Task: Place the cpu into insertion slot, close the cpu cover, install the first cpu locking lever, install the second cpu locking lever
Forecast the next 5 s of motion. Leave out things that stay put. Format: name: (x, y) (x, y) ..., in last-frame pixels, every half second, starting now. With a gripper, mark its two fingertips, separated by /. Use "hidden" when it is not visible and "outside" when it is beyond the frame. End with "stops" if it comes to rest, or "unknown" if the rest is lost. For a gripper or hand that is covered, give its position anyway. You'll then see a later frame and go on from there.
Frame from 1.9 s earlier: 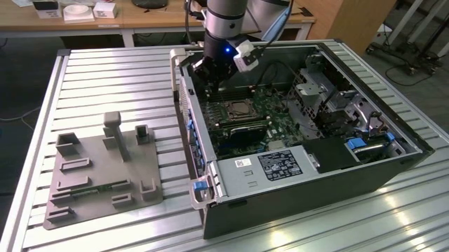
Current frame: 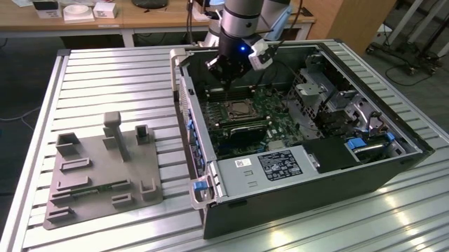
metal cpu locking lever: (226, 94) (235, 95) stops
gripper: (226, 90)/(226, 90) (230, 89)/(230, 89) (234, 89)/(234, 89) (235, 89)/(235, 89) (236, 90)/(236, 90) stops

